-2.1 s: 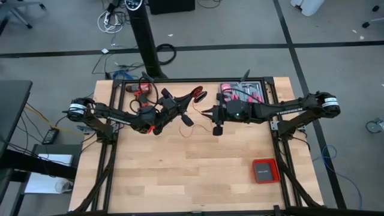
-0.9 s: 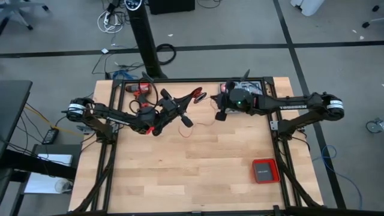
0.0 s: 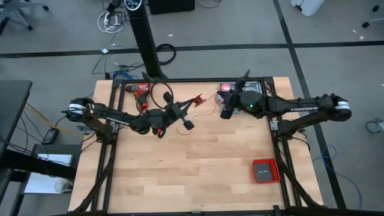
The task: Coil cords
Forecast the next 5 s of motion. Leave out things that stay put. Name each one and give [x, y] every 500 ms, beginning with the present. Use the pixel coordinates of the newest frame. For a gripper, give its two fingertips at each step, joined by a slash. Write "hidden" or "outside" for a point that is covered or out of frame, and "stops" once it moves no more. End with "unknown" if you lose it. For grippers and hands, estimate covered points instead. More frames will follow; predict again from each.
black wire spool: [199, 101] [203, 108] [202, 108] [202, 108] [202, 108] [203, 108] [204, 108] [204, 108] [207, 111] [205, 110] [199, 107]
thin red wire: [201, 111] [203, 111] [203, 114] [203, 118] [203, 121] [204, 121] [204, 122] [203, 122] [202, 120] [203, 117] [203, 115]
robot's left gripper: [194, 100]/[194, 100] [198, 106]/[198, 106] [194, 102]/[194, 102] [194, 96]/[194, 96] [199, 105]/[199, 105] [200, 107]/[200, 107] [201, 106]/[201, 106] [201, 106]/[201, 106] [204, 108]/[204, 108] [203, 112]/[203, 112] [196, 103]/[196, 103]
robot's right gripper: [218, 92]/[218, 92] [219, 91]/[219, 91] [213, 100]/[213, 100] [209, 104]/[209, 104] [210, 110]/[211, 108] [213, 117]/[213, 115] [209, 123]/[209, 119] [207, 122]/[206, 120] [205, 111]/[205, 111] [213, 102]/[213, 102] [214, 104]/[214, 104]

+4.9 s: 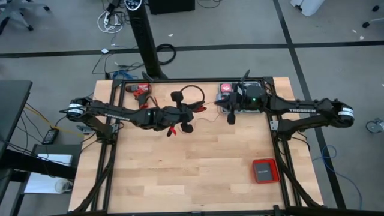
black wire spool: [199, 107] [199, 104] [202, 101] [206, 98] [206, 98] [206, 98] [206, 102] [204, 104] [199, 103] [200, 103] [202, 100]
thin red wire: [203, 115] [201, 116] [199, 117] [198, 117] [199, 117] [199, 116] [200, 114] [202, 110] [204, 106] [200, 109] [199, 109]
robot's left gripper: [196, 105]/[196, 105] [194, 101]/[194, 101] [196, 97]/[196, 97] [201, 96]/[201, 96] [201, 96]/[201, 96] [201, 96]/[201, 96] [202, 97]/[202, 97] [200, 102]/[200, 102] [194, 100]/[194, 100] [195, 101]/[195, 101] [198, 98]/[198, 98]
robot's right gripper: [215, 103]/[215, 103] [206, 108]/[206, 108] [194, 110]/[194, 110] [196, 111]/[197, 110] [202, 114]/[202, 113] [202, 115]/[202, 114] [203, 111]/[203, 111] [214, 99]/[214, 99] [214, 99]/[214, 99] [202, 107]/[202, 107] [196, 113]/[196, 113]

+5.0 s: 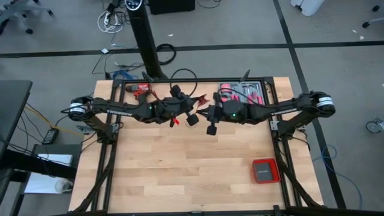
black wire spool: [202, 100] [205, 97] [206, 95] stops
robot's left gripper: [198, 98]/[198, 98] [201, 94]/[201, 94] [201, 92]/[201, 92] stops
robot's right gripper: [196, 113]/[196, 113] [198, 111]/[199, 110] [204, 109]/[204, 107] [204, 112]/[204, 110] [204, 117]/[204, 114] [204, 116]/[204, 114] [202, 117]/[202, 115] [201, 120]/[201, 118] [202, 116]/[202, 114] [204, 120]/[203, 118] [202, 120]/[201, 117]

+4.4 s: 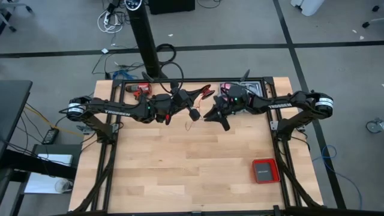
black wire spool: [206, 92] [206, 92] [206, 91] [207, 92] [209, 97] [204, 96] [198, 99] [195, 100] [194, 98] [194, 96] [195, 91]
thin red wire: [199, 109] [198, 109] [198, 108] [199, 107] [206, 105] [211, 98] [212, 92] [212, 94] [208, 98] [204, 103] [202, 105]
robot's left gripper: [201, 90]/[201, 90] [201, 90]/[201, 90] [201, 89]/[201, 89] [201, 89]/[201, 89] [205, 95]/[205, 95] [199, 94]/[199, 94] [194, 95]/[194, 95] [191, 100]/[191, 100] [187, 98]/[187, 98] [188, 98]/[188, 98] [191, 91]/[191, 91]
robot's right gripper: [204, 120]/[204, 117] [203, 120]/[202, 117] [200, 119]/[200, 116] [205, 111]/[205, 111] [216, 101]/[216, 101] [233, 91]/[233, 91] [245, 83]/[245, 83] [249, 80]/[249, 80] [240, 88]/[240, 88] [221, 99]/[221, 99] [209, 110]/[209, 110]

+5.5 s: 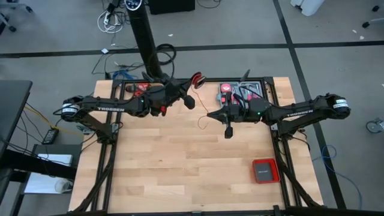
black wire spool: [198, 80] [202, 79] [203, 84] [203, 93] [200, 99] [201, 100] [206, 93] [209, 94] [204, 98] [202, 98] [200, 94]
thin red wire: [201, 103] [205, 100] [210, 96] [212, 94] [209, 100] [205, 103] [203, 101] [207, 102] [208, 103] [207, 99] [205, 94]
robot's left gripper: [193, 80]/[193, 80] [196, 77]/[196, 77] [199, 81]/[199, 81] [196, 92]/[196, 92] [194, 98]/[194, 98] [196, 99]/[196, 99] [201, 89]/[201, 89] [205, 91]/[205, 91] [200, 98]/[200, 98] [198, 97]/[198, 97] [195, 93]/[195, 93]
robot's right gripper: [207, 114]/[207, 114] [208, 111]/[208, 111] [219, 99]/[219, 99] [233, 87]/[233, 87] [224, 90]/[224, 90] [208, 101]/[208, 101] [199, 112]/[199, 112] [204, 107]/[204, 107] [214, 95]/[214, 94] [206, 99]/[207, 98] [202, 108]/[204, 104]

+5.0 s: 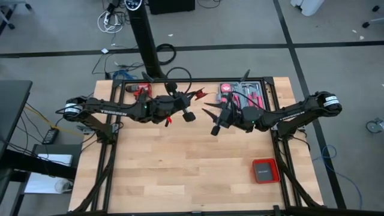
thin red wire: [205, 94] [201, 98] [201, 100] [202, 101] [202, 102] [208, 94] [204, 95] [200, 96] [200, 96] [203, 94] [206, 95]
robot's right gripper: [202, 108]/[204, 104] [207, 112]/[209, 108] [207, 109]/[209, 106] [207, 108]/[208, 104] [208, 105]/[209, 105] [220, 87]/[220, 87] [215, 100]/[215, 100] [198, 109]/[198, 109] [197, 102]/[197, 102] [197, 102]/[197, 102] [198, 97]/[198, 97]

